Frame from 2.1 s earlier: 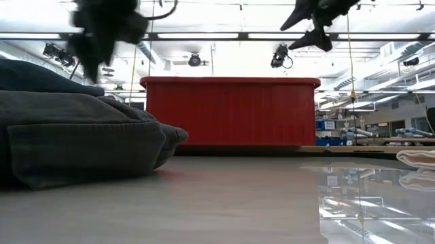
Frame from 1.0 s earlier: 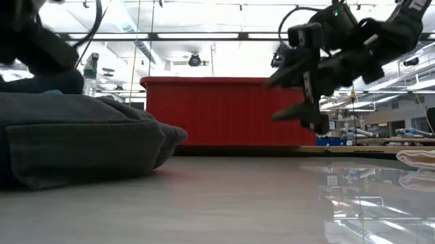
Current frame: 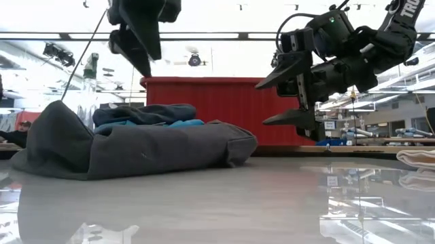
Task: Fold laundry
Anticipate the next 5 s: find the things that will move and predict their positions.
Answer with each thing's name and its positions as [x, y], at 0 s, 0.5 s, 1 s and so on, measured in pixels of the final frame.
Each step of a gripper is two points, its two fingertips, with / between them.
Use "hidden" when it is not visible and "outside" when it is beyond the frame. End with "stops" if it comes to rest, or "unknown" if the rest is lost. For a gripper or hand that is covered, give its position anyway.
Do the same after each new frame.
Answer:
grey garment: [136, 146] [135, 146] [133, 144] [141, 125] [171, 104] [180, 135] [172, 141] [163, 147] [171, 136] [182, 122] [201, 94]
bright blue garment: [148, 129] [148, 130] [148, 125] [151, 79] [183, 51] [191, 94] [182, 111] [173, 129] [176, 116] [183, 97] [187, 69]
dark navy garment: [144, 115] [143, 116] [139, 119] hidden hidden [185, 88] [177, 104] [168, 120] [172, 110] [178, 94] [185, 66]
robot's left gripper: [147, 77]/[156, 60] [146, 136]/[154, 148] [144, 156]/[145, 160] [161, 81]/[161, 82] [189, 35]/[191, 34] [200, 108]/[203, 106] [192, 149]/[196, 147] [188, 160]/[192, 159] [195, 156]/[198, 155] [213, 148]/[216, 147] [213, 78]/[214, 76]
robot's right gripper: [256, 89]/[264, 122] [257, 89]/[264, 123] [260, 88]/[267, 122] [261, 87]/[267, 121] [258, 80]/[263, 114] [264, 104]/[274, 134] [257, 126]/[271, 151] [197, 125]/[208, 155] [209, 125]/[211, 131] [218, 112]/[218, 115] [219, 29]/[219, 31]

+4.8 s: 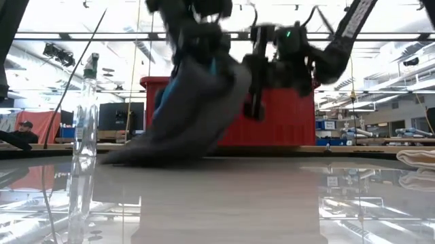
grey garment: [189, 114] [218, 64] [222, 27] [216, 70] [224, 94] [223, 100] hidden hidden hidden hidden hidden
bright blue garment: [187, 85] [187, 45] [199, 16] [203, 70] hidden hidden hidden hidden hidden hidden hidden
dark navy garment: [182, 85] [189, 37] [196, 10] [197, 62] [207, 91] hidden hidden hidden hidden hidden hidden
robot's left gripper: [208, 110]/[210, 108] [213, 44]/[213, 42] outside [221, 55]/[222, 54] [223, 101]/[225, 99] [203, 91]/[208, 81] [217, 71]/[222, 63] [184, 102]/[190, 97] [189, 4]/outside outside [143, 17]/[139, 8]
robot's right gripper: [218, 64]/[218, 66] [212, 0]/[212, 2] outside [202, 41]/[202, 42] [209, 89]/[210, 90] [210, 89]/[216, 99] [211, 62]/[212, 76] [223, 58]/[228, 68] [252, 13]/[253, 14] outside [310, 3]/[310, 3]

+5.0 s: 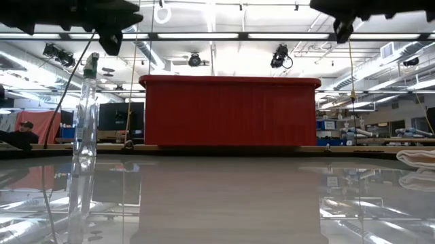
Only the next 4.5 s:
robot's left gripper: [143, 17]/[139, 8] [126, 28]/[126, 28] [122, 33]/[122, 33] [113, 49]/[113, 49] [105, 58]/[105, 58] [112, 67]/[112, 67] [113, 72]/[112, 71] stops
robot's right gripper: [310, 3]/[310, 3] [329, 21]/[329, 21] [335, 40]/[335, 40] [341, 39]/[341, 39] [338, 48]/[338, 48] [338, 46]/[336, 48] stops

